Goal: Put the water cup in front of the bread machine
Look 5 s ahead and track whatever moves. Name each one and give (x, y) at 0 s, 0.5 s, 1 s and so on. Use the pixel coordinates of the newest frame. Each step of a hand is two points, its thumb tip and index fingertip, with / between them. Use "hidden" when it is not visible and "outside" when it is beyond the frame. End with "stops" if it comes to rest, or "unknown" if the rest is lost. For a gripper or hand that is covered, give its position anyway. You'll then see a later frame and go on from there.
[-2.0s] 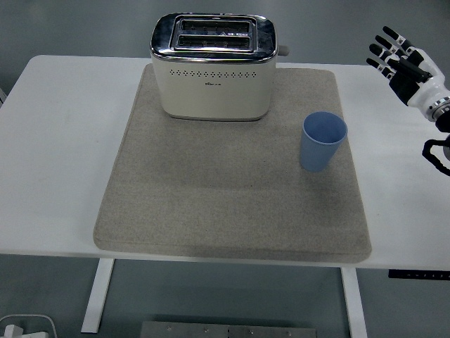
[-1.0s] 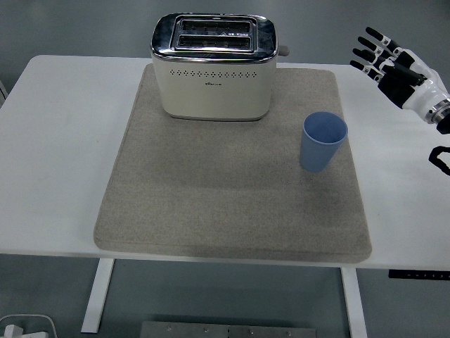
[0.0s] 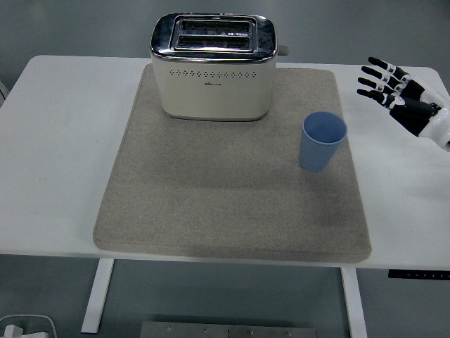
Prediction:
blue plastic cup: (322, 140) (322, 140) (322, 140) (321, 140) (321, 140) (321, 140) (321, 140) (316, 142) (314, 142) (313, 143) (304, 131)
black and white robot hand: (370, 94)/(369, 59) (347, 120)/(343, 81) (327, 135)/(321, 93) (323, 137)/(318, 94) (326, 131)/(323, 88) (324, 142)/(319, 100) (318, 147)/(314, 104) (309, 149)/(305, 106) (304, 147)/(302, 104) (304, 145)/(298, 112) (295, 133)/(289, 101)

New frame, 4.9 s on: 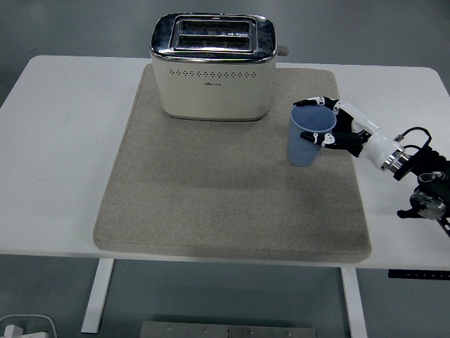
blue plastic cup: (310, 133) (275, 123) (226, 127) (231, 121) (230, 126) (228, 135) (227, 142) (228, 140) (226, 142) (223, 145) (226, 146)
black and white robot hand: (301, 134)/(295, 104) (266, 124)/(258, 91) (214, 134)/(208, 99) (217, 128)/(214, 93) (216, 132)/(213, 95) (215, 142)/(211, 103) (215, 150)/(211, 109) (216, 149)/(212, 104) (215, 149)/(211, 103) (213, 151)/(208, 104) (214, 148)/(208, 101)

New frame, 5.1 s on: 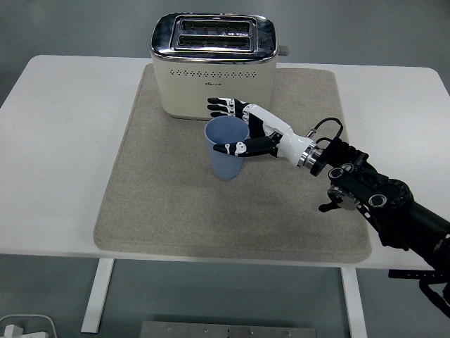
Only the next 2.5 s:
black and white robot hand: (214, 147)/(208, 100) (212, 149)/(205, 103) (228, 135)/(219, 88) (281, 118)/(276, 77) (319, 94)/(323, 65) (337, 79)/(325, 51)

